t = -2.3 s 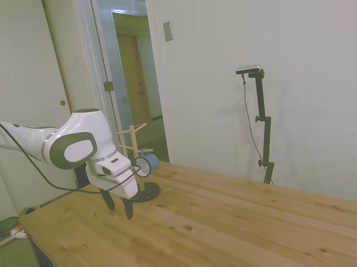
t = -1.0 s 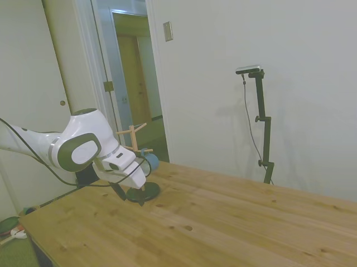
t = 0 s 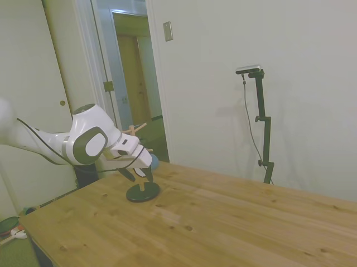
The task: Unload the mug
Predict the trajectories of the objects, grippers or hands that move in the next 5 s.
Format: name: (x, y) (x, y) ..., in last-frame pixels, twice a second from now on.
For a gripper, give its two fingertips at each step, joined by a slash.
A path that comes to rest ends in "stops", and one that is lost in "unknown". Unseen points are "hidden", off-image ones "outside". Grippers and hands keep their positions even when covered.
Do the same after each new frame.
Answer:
gripper: (151, 180)/(135, 180) (153, 169)/(136, 169) (159, 162)/(143, 164) (162, 163)/(145, 166) (163, 162)/(147, 165) (162, 163)/(148, 165) (159, 164)/(151, 165) (156, 165)/(155, 165) (155, 164)/(155, 164) (153, 162)/(153, 162) (156, 159)/(156, 159)

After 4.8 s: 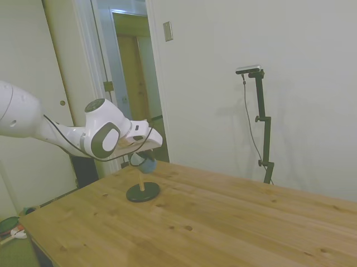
blue mug: (143, 160) (149, 160) (153, 159) (158, 170) (159, 184) (161, 193) (162, 202) (162, 210) (163, 211) (165, 211) (166, 212)
gripper: (153, 159)/(153, 159) (159, 160)/(159, 160) (164, 159)/(164, 159) (169, 169)/(169, 169) (169, 182)/(169, 182) (172, 192)/(172, 192) (174, 202)/(174, 202) (174, 210)/(174, 210) (174, 213)/(174, 213) (177, 215)/(177, 215) (177, 216)/(177, 216)

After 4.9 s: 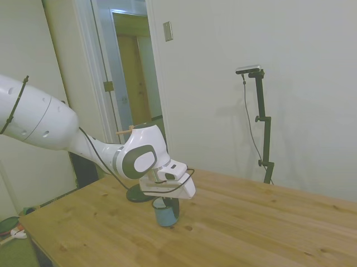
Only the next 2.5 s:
gripper: (177, 215)/(177, 215) (180, 219)/(175, 218) (184, 218)/(171, 216) (185, 216)/(166, 213) (177, 210)/(158, 208) (162, 212)/(142, 210)

